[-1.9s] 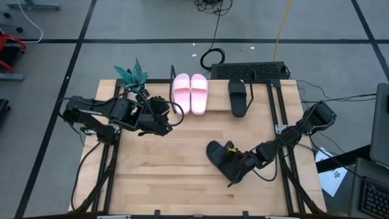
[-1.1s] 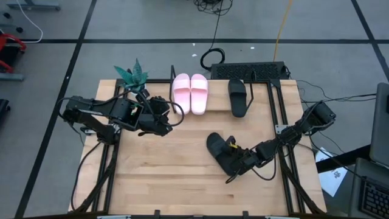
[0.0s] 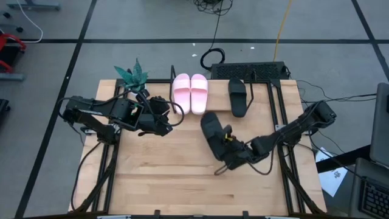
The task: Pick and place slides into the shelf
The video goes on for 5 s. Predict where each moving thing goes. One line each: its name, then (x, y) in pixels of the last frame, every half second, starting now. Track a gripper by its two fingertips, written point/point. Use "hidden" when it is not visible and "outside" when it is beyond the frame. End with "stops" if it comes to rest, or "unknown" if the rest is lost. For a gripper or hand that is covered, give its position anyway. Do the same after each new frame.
black slide sandal: (215, 136) (216, 103) (218, 94) (218, 93) (219, 92) (219, 93) (219, 94) (220, 96) stops
robot's left gripper: (164, 103)/(169, 111) (164, 103)/(169, 111) (164, 99)/(169, 107) (163, 95)/(168, 103) (163, 95)/(168, 102) (165, 94)/(170, 102) stops
robot's right gripper: (215, 132)/(215, 132) (218, 93)/(218, 93) (219, 85)/(219, 85) (221, 85)/(221, 85) (220, 83)/(220, 83) (218, 84)/(218, 84) (220, 85)/(220, 85) (222, 88)/(222, 88) (221, 91)/(221, 89) (220, 94)/(221, 89) (220, 96)/(221, 89)

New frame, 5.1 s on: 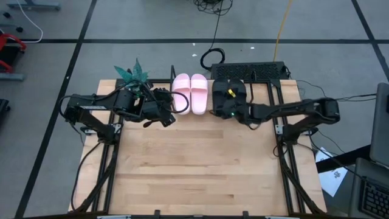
robot's left gripper: (167, 94)/(171, 102) (159, 99)/(164, 107) (136, 111)/(136, 119) (164, 138)/(163, 147) (152, 99)/(152, 107) (158, 113)/(158, 120) (147, 112)/(147, 118) (150, 117)/(149, 124) (152, 118)/(152, 125) stops
robot's right gripper: (220, 96)/(222, 90) (243, 99)/(250, 94) (257, 98)/(264, 94) (236, 107)/(239, 101) (253, 88)/(257, 83) (248, 95)/(252, 90) (257, 90)/(261, 86) (242, 110)/(244, 105) stops

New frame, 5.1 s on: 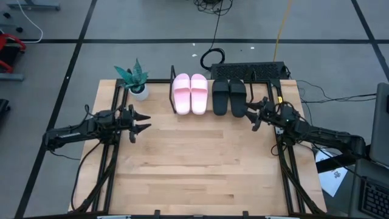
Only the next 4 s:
robot's right gripper: (242, 109)/(244, 104) (239, 117)/(241, 112) (238, 125)/(240, 119) stops

